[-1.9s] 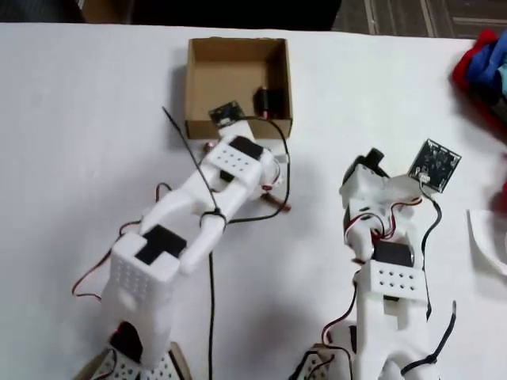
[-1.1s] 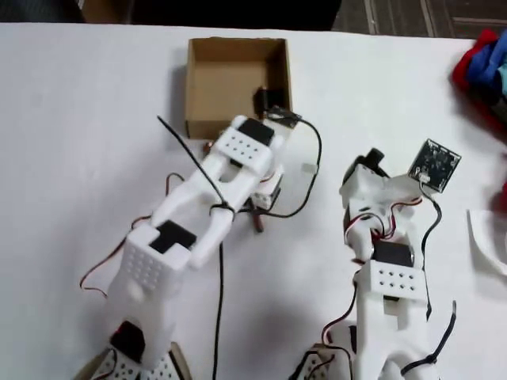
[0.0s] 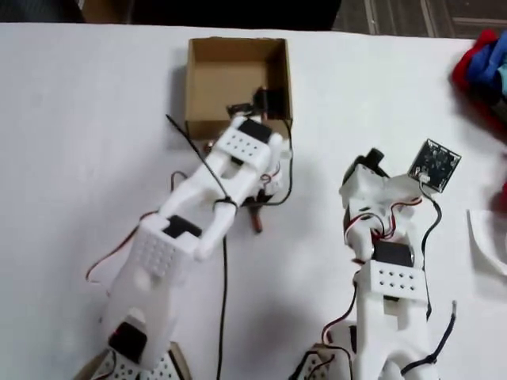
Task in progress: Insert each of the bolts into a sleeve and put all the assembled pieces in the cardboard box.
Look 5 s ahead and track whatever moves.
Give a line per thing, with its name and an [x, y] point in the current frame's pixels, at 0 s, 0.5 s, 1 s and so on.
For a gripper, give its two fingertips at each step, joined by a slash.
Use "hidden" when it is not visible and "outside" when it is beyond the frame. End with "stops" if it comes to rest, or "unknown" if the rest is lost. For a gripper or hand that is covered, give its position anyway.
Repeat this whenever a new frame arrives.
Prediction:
copper bolt: [253, 207] [254, 207] [255, 207] [258, 202] [262, 177] [265, 161] [262, 172] [259, 164] [260, 131] [274, 121] [292, 117]
black sleeve: [373, 158] [373, 158] [373, 158] [374, 158] [376, 155] [372, 152] [347, 155] [327, 162] [326, 155] [317, 160] [311, 165]
left gripper: [246, 201]/[261, 199] [247, 197]/[261, 196] [248, 196]/[262, 195] [250, 190]/[264, 189] [255, 164]/[269, 164] [258, 146]/[272, 147] [255, 156]/[270, 157] [253, 150]/[267, 152] [254, 125]/[270, 128] [271, 113]/[286, 118] [290, 107]/[306, 112]
right gripper: [364, 158]/[378, 167] [364, 158]/[378, 167] [364, 158]/[378, 167] [364, 158]/[378, 166] [366, 154]/[380, 162] [363, 151]/[377, 159] [339, 156]/[354, 162] [318, 163]/[334, 167] [317, 156]/[334, 158] [309, 161]/[327, 161] [302, 165]/[321, 165]

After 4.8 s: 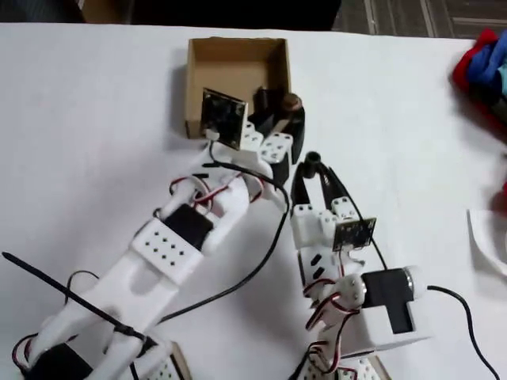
copper bolt: [284, 118] [303, 116] [311, 119] [312, 126] [313, 132] [311, 137] [310, 144] [309, 159] [309, 162] [300, 143] [291, 124]
black sleeve: [311, 165] [311, 166] hidden hidden hidden hidden hidden [311, 165] [309, 162] [300, 142] [291, 123]
left gripper: [283, 108]/[299, 113] [300, 105]/[316, 111] [308, 108]/[323, 114] [308, 115]/[324, 121] [308, 121]/[324, 128] [305, 126]/[321, 133] [302, 133]/[318, 141] [299, 149]/[318, 159] [279, 153]/[312, 173] [222, 156]/[252, 169] [166, 160]/[191, 166]
right gripper: [303, 165]/[321, 165] [302, 165]/[320, 165] [302, 166]/[320, 165] [302, 166]/[320, 165] [302, 166]/[320, 165] [302, 165]/[320, 164] [302, 165]/[320, 163] [302, 166]/[320, 165] [301, 162]/[319, 161] [292, 143]/[309, 142] [283, 125]/[300, 122]

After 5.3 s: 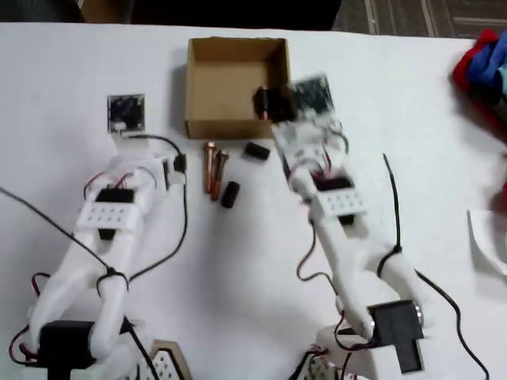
copper bolt: [285, 113] [280, 85] [270, 75] [257, 75] [245, 82] [247, 93] [248, 94] [251, 95] [250, 100] hidden [250, 105]
black sleeve: [285, 111] [280, 81] [270, 68] [256, 67] [244, 75] [246, 85] [247, 86] [250, 88] [250, 93] hidden [248, 102]
right gripper: [278, 114]/[294, 111] [272, 83]/[288, 81] [262, 69]/[278, 67] [249, 70]/[265, 68] [237, 79]/[252, 75] [238, 89]/[254, 86] [239, 89]/[255, 86] [242, 91]/[258, 87] [240, 96]/[259, 93] [239, 98]/[269, 93] [257, 88]/[284, 83]

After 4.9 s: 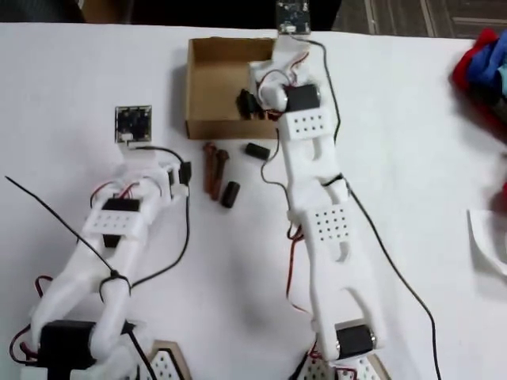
left gripper: [138, 170]/[162, 172] [134, 170]/[158, 171] [129, 170]/[153, 169] [123, 171]/[146, 167] stops
right gripper: [256, 81]/[284, 78] [260, 117]/[283, 106] [258, 140]/[277, 124] [251, 153]/[268, 135] [250, 157]/[266, 138] [251, 158]/[267, 140] [252, 160]/[267, 141] [251, 161]/[265, 143] [251, 159]/[263, 143] [253, 160]/[263, 146] [273, 158]/[282, 144]

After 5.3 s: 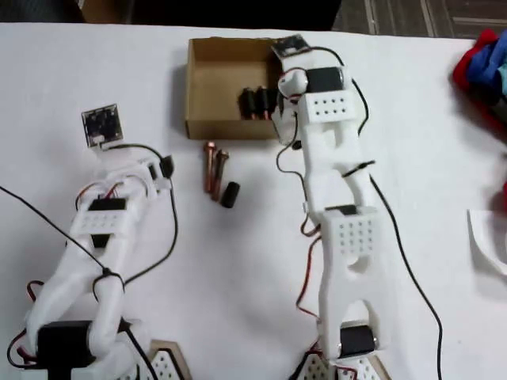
black sleeve: [302, 146] [304, 148] [309, 145] [310, 150] stops
left gripper: [121, 171]/[145, 166] [132, 172]/[156, 171] [150, 171]/[176, 174] [166, 157]/[197, 160] [182, 149]/[216, 151] [195, 158]/[226, 160] [194, 151]/[225, 153] [191, 149]/[220, 151] [188, 152]/[214, 154] [189, 158]/[215, 161] [193, 162]/[221, 165]
right gripper: [298, 150]/[307, 138] [298, 152]/[311, 145] [300, 150]/[317, 148] [301, 152]/[318, 151] stops

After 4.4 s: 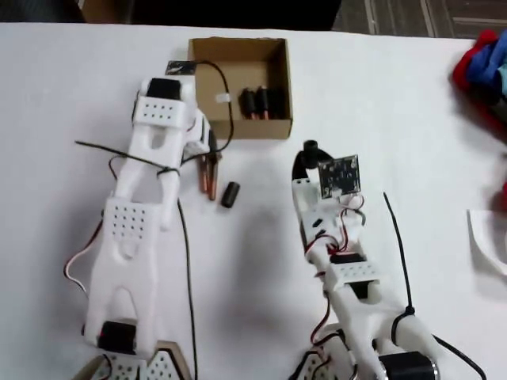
copper bolt: [204, 168] [203, 168] [203, 168] [201, 168] [191, 169] [191, 169] [189, 165] [185, 155] [197, 148] [222, 145] [229, 125]
left gripper: [188, 157]/[214, 160] [192, 161]/[220, 164] [194, 161]/[223, 164] [187, 149]/[211, 150] [182, 156]/[200, 157] [183, 159]/[200, 160] [182, 156]/[198, 157] [179, 143]/[193, 145] [192, 135]/[205, 137] [215, 130]/[230, 132] [222, 114]/[238, 117]

